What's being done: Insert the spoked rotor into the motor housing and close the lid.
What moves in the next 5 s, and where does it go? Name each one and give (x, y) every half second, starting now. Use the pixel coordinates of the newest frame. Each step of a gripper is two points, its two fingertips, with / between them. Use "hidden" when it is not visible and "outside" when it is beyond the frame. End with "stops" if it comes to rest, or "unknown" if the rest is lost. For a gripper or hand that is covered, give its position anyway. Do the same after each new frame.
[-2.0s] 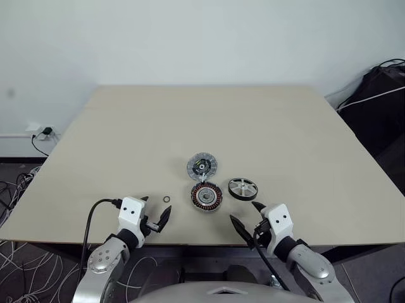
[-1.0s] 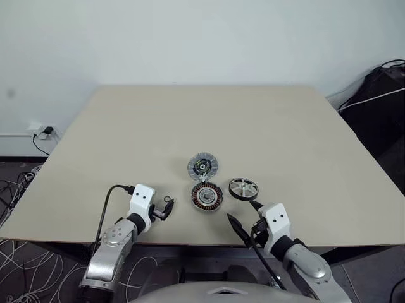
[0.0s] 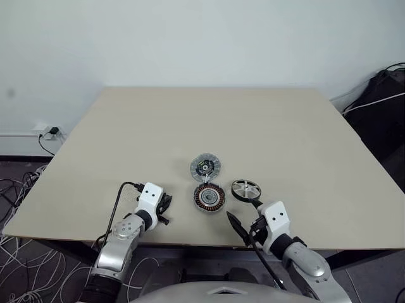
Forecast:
small metal ring: (169, 198) (182, 193) (208, 193) (208, 196) stops
left gripper: (166, 196)/(171, 198) (179, 191)/(184, 193) (206, 190)/(210, 193) (205, 192)/(216, 199) (198, 190)/(212, 198) (187, 194)/(189, 196) (173, 201)/(176, 202) (174, 201)/(177, 202) (175, 203)/(178, 204) (178, 206)/(180, 207) (178, 205)/(181, 206)
right gripper: (227, 211)/(249, 199) (226, 210)/(248, 198) (226, 210)/(248, 199) (227, 210)/(249, 199) (225, 207)/(247, 198) (221, 200)/(236, 193) (214, 195)/(217, 193) (211, 201)/(214, 199) (206, 201)/(209, 199) (204, 199)/(207, 198) (204, 198)/(206, 196)

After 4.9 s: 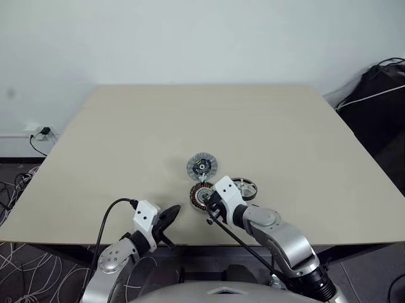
spoked rotor: (242, 189) (242, 189) (242, 189) (242, 189) (242, 189) (241, 189) (238, 188) (237, 188) (236, 185) (223, 180) (209, 187)
right gripper: (204, 199)/(207, 198) (202, 193)/(204, 191) (202, 197)/(205, 195) (221, 193)/(230, 193) (240, 189)/(255, 191) (247, 187)/(262, 192) (241, 187)/(246, 195) (238, 187)/(240, 194) (239, 186)/(242, 193) (230, 184)/(233, 191) (216, 191)/(219, 198)

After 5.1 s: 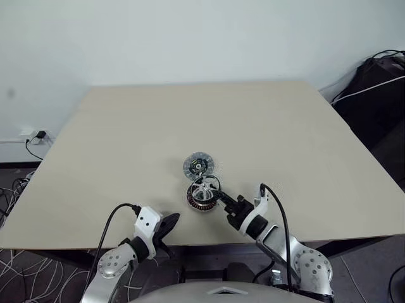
left gripper: (178, 213)/(180, 214) (177, 213)/(179, 214) (177, 213)/(179, 214) (177, 213)/(179, 214) (178, 211)/(181, 212) (178, 211)/(181, 212) (178, 209)/(181, 211) (179, 204)/(182, 205) stops
right gripper: (213, 193)/(216, 199) (209, 191)/(212, 198) (208, 192)/(211, 199) (209, 189)/(213, 196) (218, 184)/(235, 181) (198, 181)/(201, 179) (202, 191)/(204, 189) (208, 205)/(210, 202) (209, 208)/(211, 204) (209, 212)/(210, 189) (209, 213)/(210, 185)

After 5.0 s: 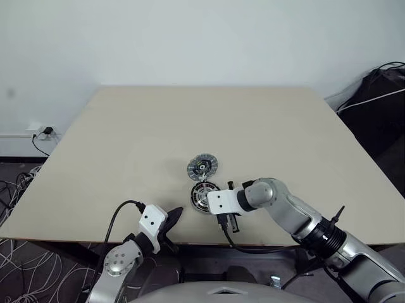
spoked rotor: (206, 196) (204, 196) (203, 196) (205, 195) (206, 196) (206, 196) (208, 195) (216, 208) (207, 198) (202, 194) (196, 194)
motor housing with copper coils: (206, 198) (204, 198) (203, 198) (205, 197) (206, 197) (206, 197) (208, 197) (215, 210) (206, 200) (202, 195) (196, 196)
round grey motor lid: (202, 167) (214, 169) (218, 170) (215, 167) (212, 167) (212, 167) (221, 169) (237, 186) (235, 186) (232, 187) hidden
right gripper: (209, 213)/(210, 185) (199, 210)/(211, 187) (194, 208)/(211, 188) (204, 211)/(209, 186) (213, 213)/(215, 203) (213, 212)/(214, 195) (211, 211)/(212, 185) (214, 225)/(223, 198) (199, 211)/(213, 189) (193, 201)/(205, 184) (190, 191)/(192, 188)

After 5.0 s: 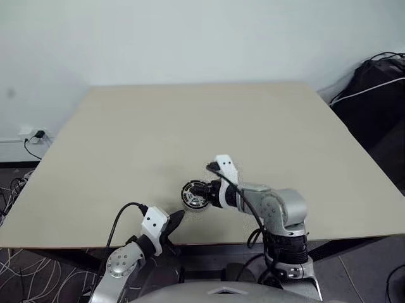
round grey motor lid: hidden (223, 191) (224, 191) (221, 189) (202, 189) (198, 191) (196, 193) stops
right gripper: (190, 191)/(192, 188) (213, 148)/(215, 145) (240, 199)/(243, 196) (229, 187)/(232, 184) (202, 191)/(204, 188) (194, 191)/(196, 189) (188, 192)/(190, 189) (185, 196)/(201, 178) (185, 201)/(199, 182) stops

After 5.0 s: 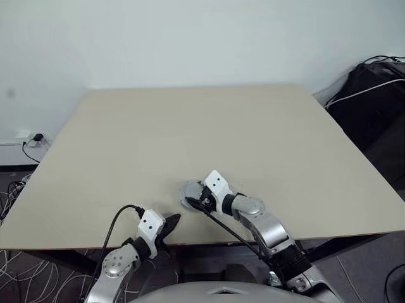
left gripper: (178, 213)/(181, 215) (179, 216)/(181, 217) (178, 211)/(180, 212) (174, 201)/(176, 203) (173, 200)/(176, 201) (175, 200)/(178, 201) (175, 200)/(178, 202) (175, 201)/(177, 202) (175, 201)/(177, 202) (175, 201)/(177, 202) (166, 180)/(168, 181)

